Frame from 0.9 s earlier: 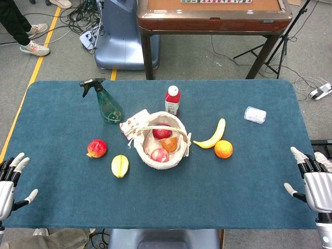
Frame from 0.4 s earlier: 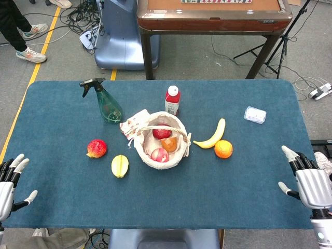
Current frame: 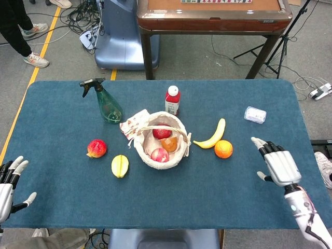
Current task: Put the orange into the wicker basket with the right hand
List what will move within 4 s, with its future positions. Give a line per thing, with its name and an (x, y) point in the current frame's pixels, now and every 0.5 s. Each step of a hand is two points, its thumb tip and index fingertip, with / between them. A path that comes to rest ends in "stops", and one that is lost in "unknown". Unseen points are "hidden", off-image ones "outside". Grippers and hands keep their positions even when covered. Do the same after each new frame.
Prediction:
orange: (224, 149) (224, 149) (223, 150) (210, 158) (188, 160) (174, 156) (172, 151) (172, 148) (172, 148)
right robot hand: (259, 173)/(253, 139) (236, 161)/(227, 130) (229, 159)/(222, 140) (218, 166)/(210, 147) (197, 168)/(188, 148) (183, 164)/(171, 145) (190, 166)/(177, 145) (216, 169)/(205, 144) (248, 170)/(242, 143)

